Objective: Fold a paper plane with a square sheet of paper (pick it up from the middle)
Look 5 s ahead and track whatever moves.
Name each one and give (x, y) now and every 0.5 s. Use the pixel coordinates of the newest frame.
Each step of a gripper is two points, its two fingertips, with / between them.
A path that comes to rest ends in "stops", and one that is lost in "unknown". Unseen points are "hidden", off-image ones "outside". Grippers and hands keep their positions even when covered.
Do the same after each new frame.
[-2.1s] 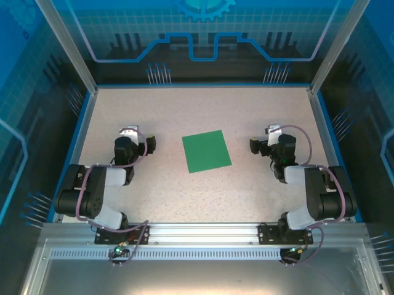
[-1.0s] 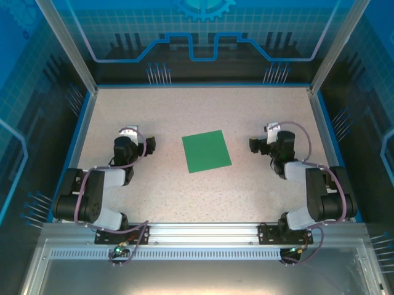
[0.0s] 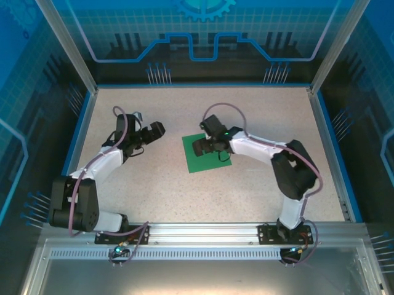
green square paper sheet: (207, 151) (207, 151) (214, 162) (214, 162) (214, 162) (214, 161) (213, 161) (211, 162) (209, 162) (205, 160) (196, 154)
robot's left gripper: (145, 138)/(161, 129) (151, 147)/(167, 137) (154, 149)/(170, 139) (156, 150)/(171, 140) (157, 151)/(172, 140) (158, 152)/(172, 142) (158, 153)/(173, 142) (159, 153)/(173, 142) (159, 153)/(173, 142) (162, 156)/(174, 145) (172, 153)/(181, 144)
robot's right gripper: (198, 149)/(218, 142) (191, 154)/(210, 148) (199, 165)/(218, 159) (202, 163)/(222, 160) (202, 161)/(222, 158) (203, 161)/(220, 158) (202, 161)/(221, 158) (203, 167)/(223, 164) (206, 167)/(221, 166) (200, 166)/(205, 165) (196, 159)/(200, 161)

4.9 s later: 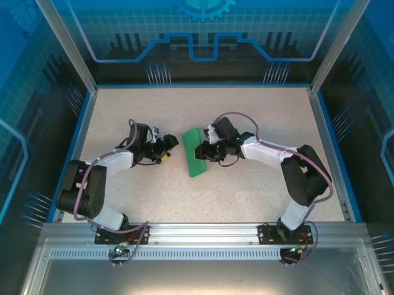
green square paper sheet: (195, 152) (200, 161) (201, 162) stops
robot's left gripper: (170, 155)/(179, 145) (180, 157)/(186, 151) (191, 161)/(194, 158) (195, 164)/(197, 163) (195, 164)/(196, 163) (196, 164)/(197, 163) (193, 163)/(200, 160) (189, 158)/(198, 154) (186, 158)/(196, 154) (188, 159)/(196, 155) (194, 162)/(198, 160)
robot's right gripper: (195, 157)/(199, 158) (201, 165)/(205, 167) (203, 168)/(207, 169) (203, 168)/(207, 169) (204, 164)/(215, 166) (202, 160)/(212, 160) (206, 162)/(212, 162) stops

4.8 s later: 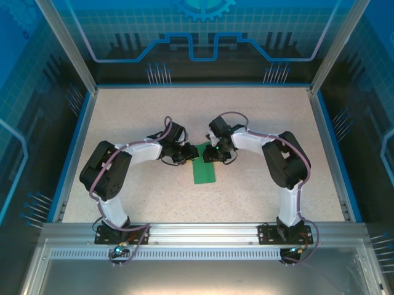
robot's right gripper: (206, 162)/(212, 162) (206, 162)/(212, 162) (205, 162)/(213, 161) (202, 159)/(206, 159) (207, 165)/(210, 165) (209, 168)/(211, 168) (209, 173)/(211, 173) (211, 181)/(213, 181) (208, 169)/(211, 169) (205, 159)/(208, 160) (206, 156)/(209, 156)

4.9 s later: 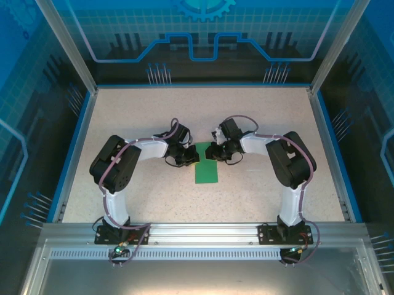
green square paper sheet: (206, 163) (206, 163) (206, 163) (206, 163) (207, 163) (207, 163) (207, 163) (206, 164) (202, 166) (198, 168) (197, 169)
robot's left gripper: (197, 164)/(198, 163) (197, 163)/(198, 163) (197, 163)/(198, 163) (197, 163)/(198, 163) (197, 163)/(198, 163) (197, 163)/(198, 163) (197, 163)/(198, 163) (197, 163)/(198, 163) (193, 166)/(195, 165) (194, 164)/(198, 162) (204, 156)/(206, 155)
robot's right gripper: (206, 158)/(208, 159) (209, 152)/(211, 153) (208, 146)/(210, 147) (209, 147)/(211, 148) (209, 147)/(211, 147) (209, 146)/(211, 146) (210, 144)/(211, 145) (212, 144)/(213, 144) (209, 161)/(210, 161) (206, 165)/(207, 166) (205, 164)/(207, 164)

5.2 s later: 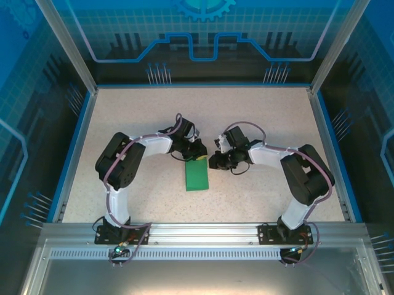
robot's left gripper: (205, 157)/(207, 156) (206, 157)/(207, 157) (206, 158)/(206, 158) (206, 158)/(206, 158) (205, 158)/(207, 157) (199, 150)/(206, 146) (182, 166)/(190, 161) (181, 173)/(190, 167) (181, 179)/(190, 172) (185, 185)/(191, 180) (187, 179)/(188, 178)
robot's right gripper: (209, 167)/(211, 167) (203, 170)/(205, 170) (203, 172)/(204, 173) (204, 184)/(205, 184) (210, 189)/(214, 190) (208, 167)/(217, 167) (197, 160)/(203, 160) (197, 160)/(203, 160) (198, 158)/(204, 160) (197, 157)/(203, 160) (201, 157)/(207, 159)

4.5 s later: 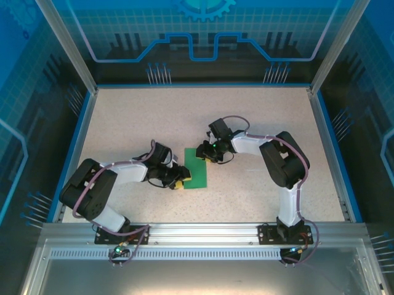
green square paper sheet: (196, 168) (196, 168) (196, 167) (196, 166) (196, 164) (196, 163) (188, 150) (175, 139) (174, 152) (181, 164) (186, 165)
robot's left gripper: (185, 184)/(191, 179) (187, 179)/(187, 179) (186, 178)/(186, 177) (188, 179)/(188, 179) (191, 177)/(192, 177) (190, 170)/(191, 170) (181, 155)/(181, 155) (169, 144)/(170, 144) (181, 159)/(182, 158) (195, 171)/(195, 171) (195, 172)/(196, 172)
robot's right gripper: (198, 157)/(203, 160) (201, 157)/(206, 159) (199, 163)/(203, 163) (202, 165)/(206, 165) (206, 165)/(211, 165) (206, 161)/(211, 162) (210, 154)/(217, 155) (211, 155)/(218, 156) (211, 155)/(218, 156) (212, 155)/(219, 156) (209, 157)/(216, 159)

